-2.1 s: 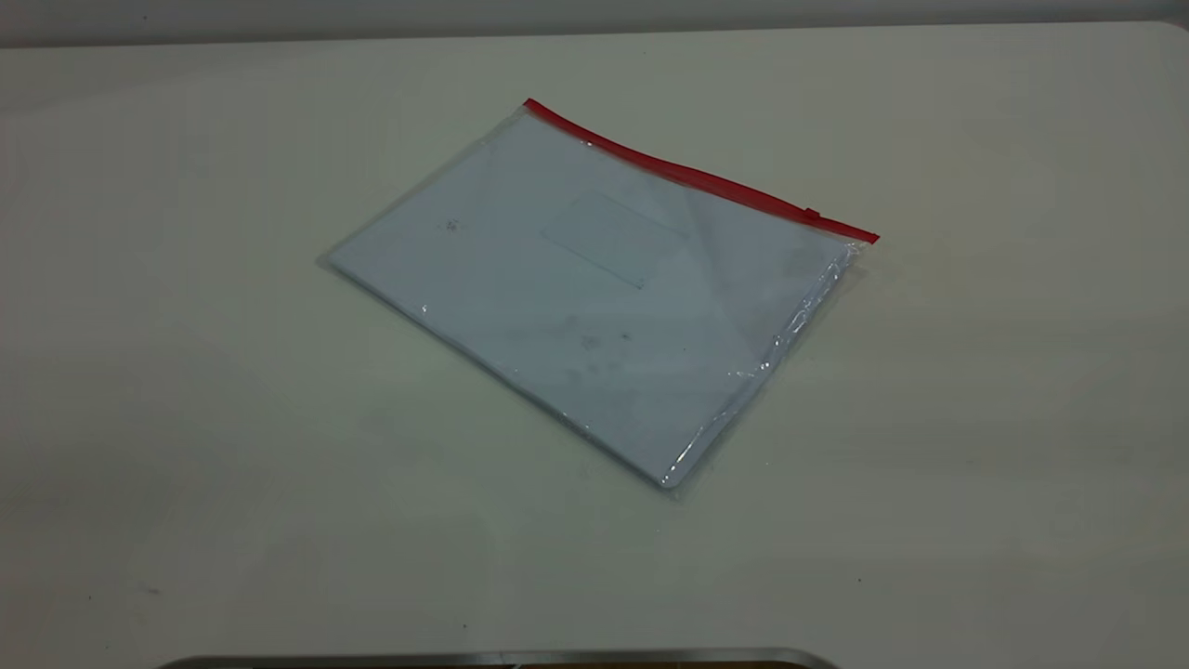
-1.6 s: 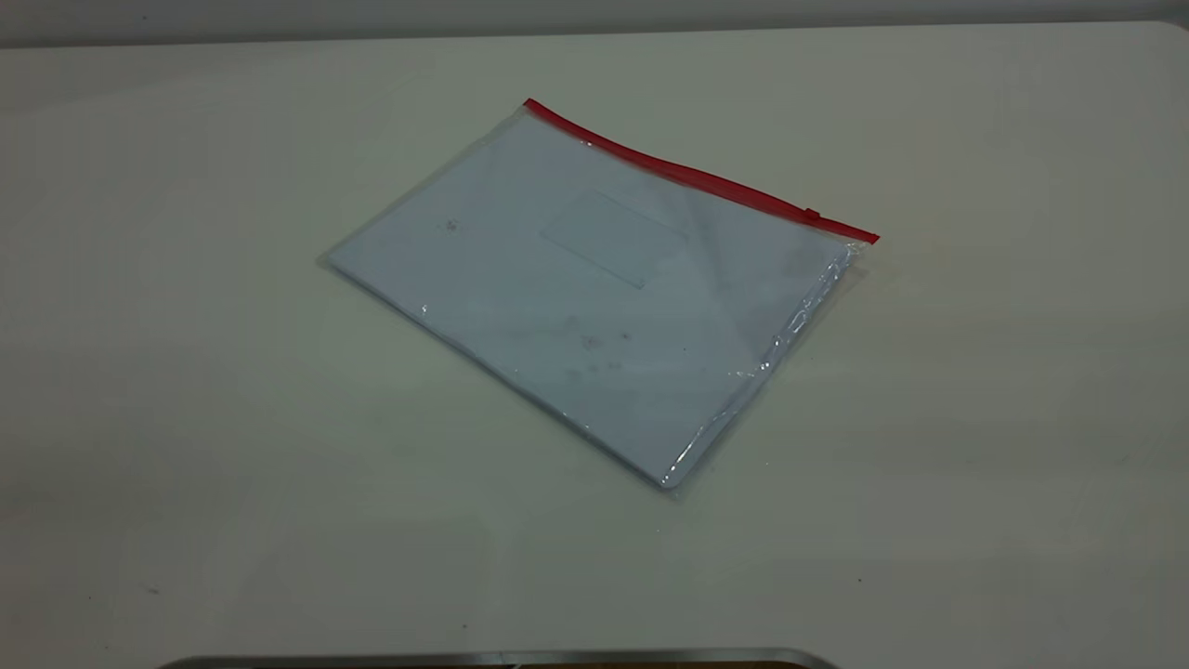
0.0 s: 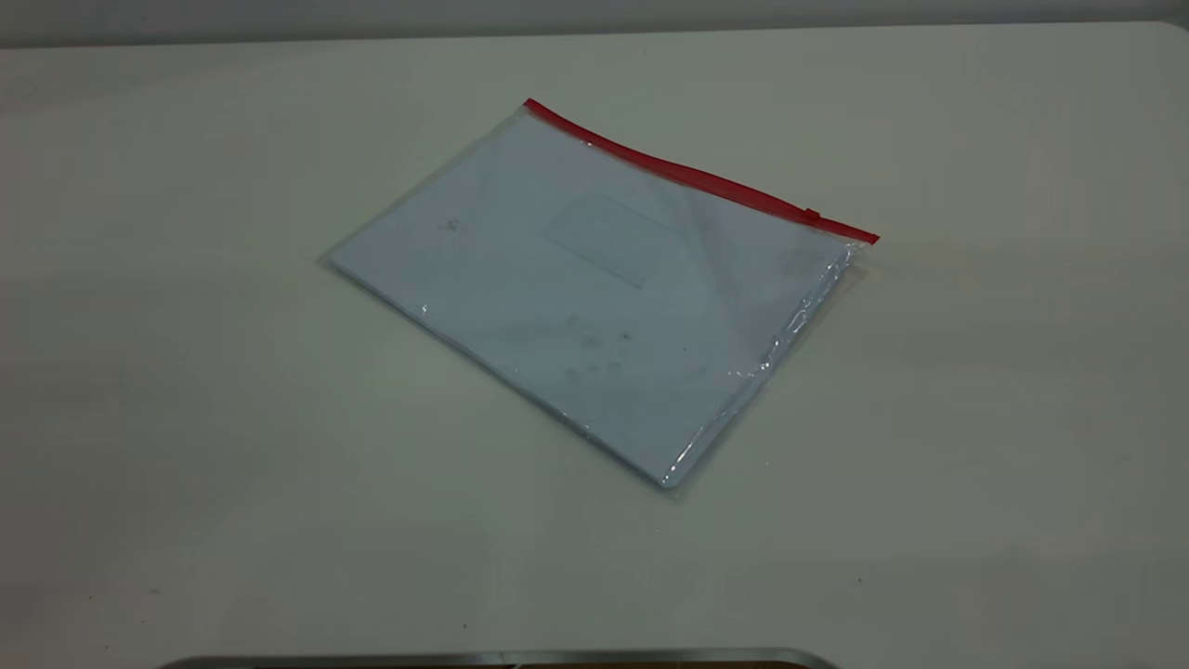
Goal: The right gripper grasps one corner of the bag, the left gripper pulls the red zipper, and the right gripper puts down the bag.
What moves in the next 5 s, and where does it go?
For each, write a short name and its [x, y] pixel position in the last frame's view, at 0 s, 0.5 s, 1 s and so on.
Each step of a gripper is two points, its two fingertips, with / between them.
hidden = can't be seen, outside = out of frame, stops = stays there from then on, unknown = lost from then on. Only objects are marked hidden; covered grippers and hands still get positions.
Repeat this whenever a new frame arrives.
clear plastic bag with red zipper: [598, 284] [598, 284] [598, 284] [598, 284] [598, 284] [596, 282] [579, 282] [563, 282] [547, 281] stops
robot's left gripper: outside outside outside outside outside outside outside outside outside [598, 33]/[623, 39] [685, 40]/[708, 50]
robot's right gripper: outside outside [1028, 155]/[1090, 184] [901, 216]/[946, 242] [845, 240]/[879, 268] [792, 246]/[824, 272] [787, 248]/[789, 250] [828, 277]/[830, 278] [706, 146]/[708, 146] stops

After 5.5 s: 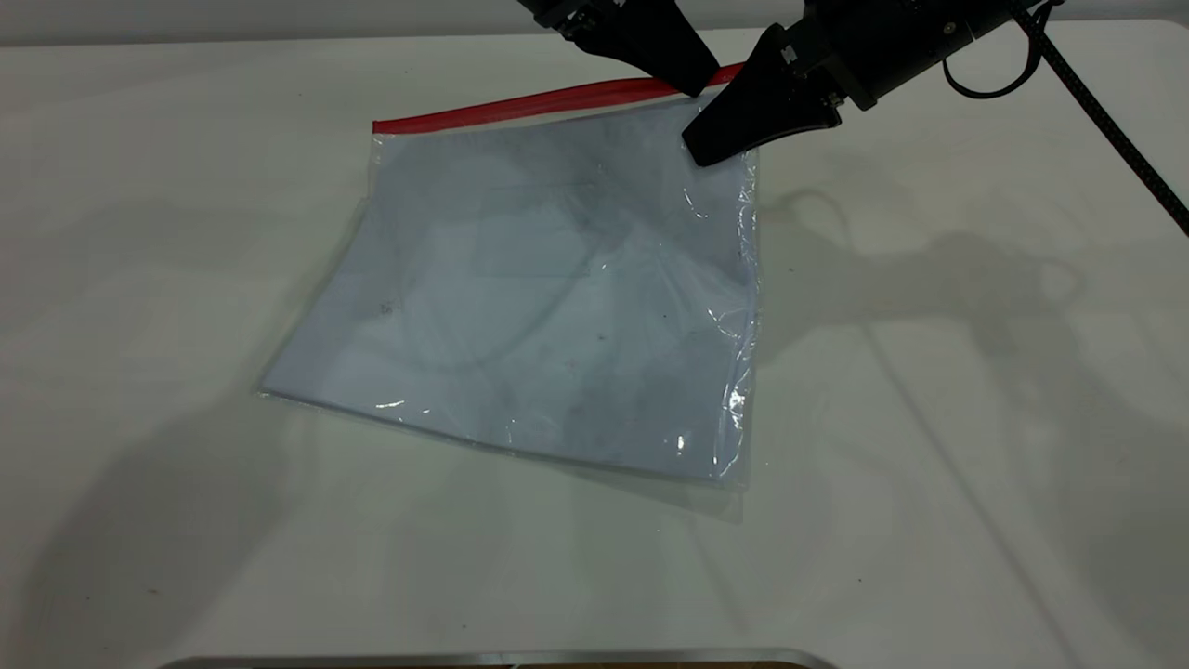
clear plastic bag with red zipper: [542, 279] [544, 276] [546, 274] [569, 264] [602, 251] [600, 228] [601, 218] [598, 204] [595, 201] [611, 199] [625, 286]
robot's left gripper: [688, 56]/[709, 65] [695, 61]/[705, 65] [697, 61]/[702, 63] [700, 54]/[704, 56] [666, 46]/[669, 48] [576, 50]/[580, 52] [518, 64]/[522, 68] [441, 68]/[445, 71] [358, 90]/[363, 93] [324, 100]/[331, 105] outside
robot's right gripper: [707, 148]/[709, 148] [708, 148]/[709, 148] [707, 145]/[709, 145] [735, 123]/[737, 124] [758, 95]/[759, 96] [749, 66]/[750, 67] [745, 52]/[746, 53] [745, 37]/[746, 38] [744, 34]/[746, 35] [747, 34]/[749, 35] [810, 119]/[832, 116]

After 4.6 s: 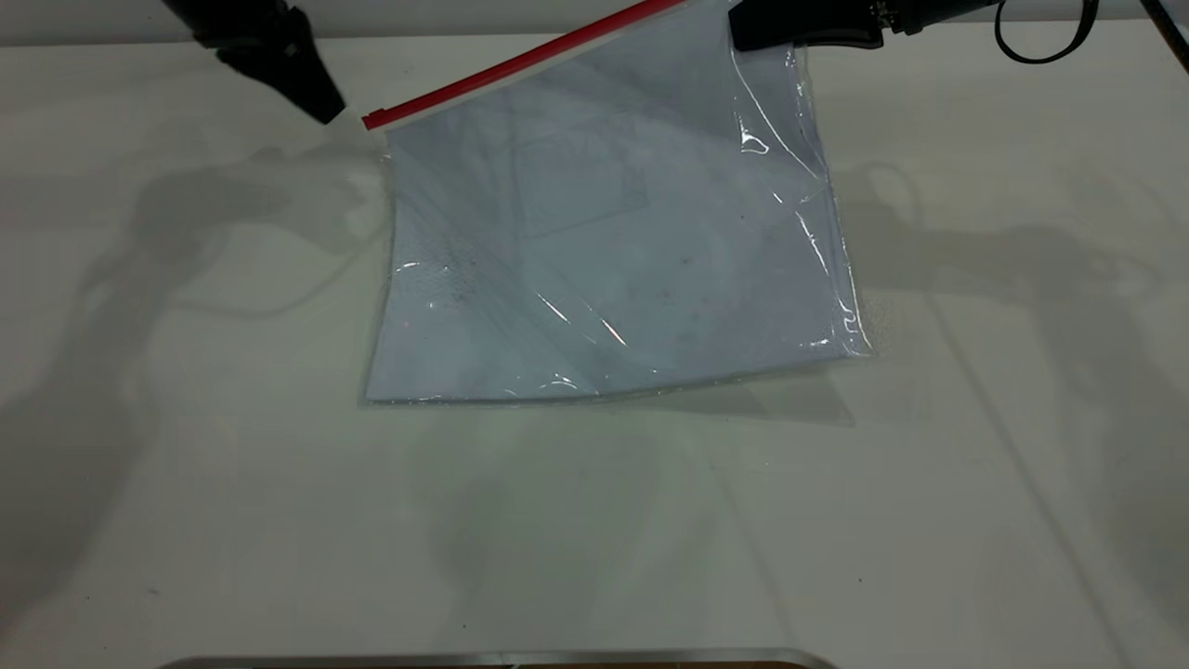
clear plastic bag with red zipper: [613, 199] [625, 288] [628, 301] stops
robot's left gripper: [332, 96]/[339, 100] outside outside outside outside outside outside outside outside outside outside
robot's right gripper: [748, 35]/[750, 36] [831, 130]/[859, 125] [978, 27]/[1021, 10] outside outside outside outside outside outside outside outside

